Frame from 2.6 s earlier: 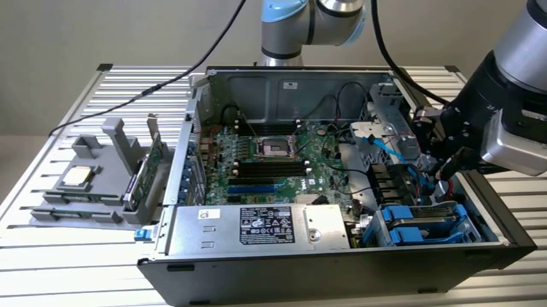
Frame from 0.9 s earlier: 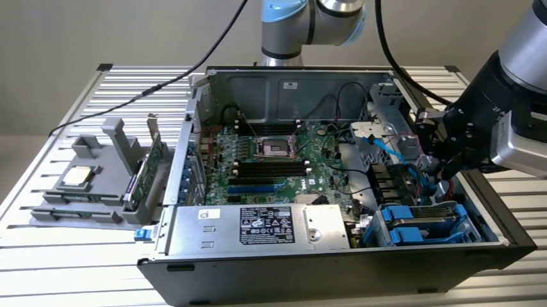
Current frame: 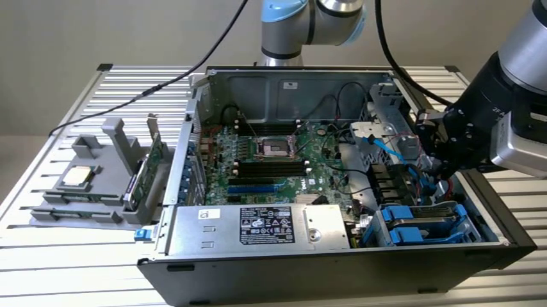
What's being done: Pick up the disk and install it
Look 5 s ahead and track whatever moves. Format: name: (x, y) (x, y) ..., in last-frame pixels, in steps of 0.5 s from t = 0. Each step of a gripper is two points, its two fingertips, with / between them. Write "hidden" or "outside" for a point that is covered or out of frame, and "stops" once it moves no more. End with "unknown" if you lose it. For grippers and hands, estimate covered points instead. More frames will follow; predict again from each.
gripper: (437, 172)/(443, 174) (437, 172)/(443, 174) (436, 172)/(441, 174) (434, 172)/(439, 174) (433, 171)/(438, 173) (431, 170)/(436, 172) (429, 169)/(434, 171) (425, 167)/(430, 169) (421, 165)/(426, 167) (419, 167)/(424, 168) (417, 166)/(422, 167)

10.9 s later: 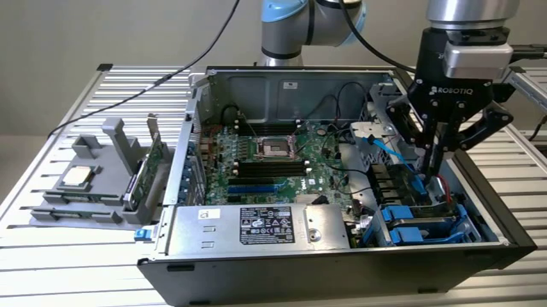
gripper: (426, 172)/(432, 172) (428, 173)/(434, 174) (429, 174)/(435, 175) (423, 173)/(441, 175) (420, 173)/(444, 175) (421, 171)/(445, 173) (422, 169)/(446, 172) (423, 169)/(447, 171) (423, 166)/(447, 169) (422, 162)/(446, 165) (423, 158)/(447, 161)

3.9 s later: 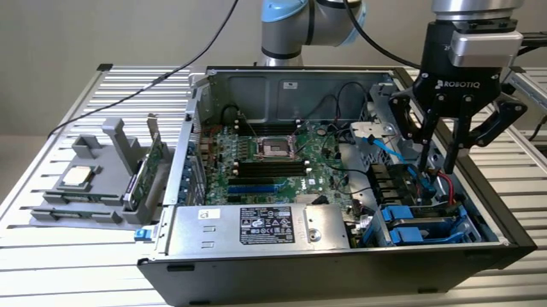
gripper: (423, 167)/(447, 170) (422, 163)/(446, 166) (423, 158)/(447, 162) stops

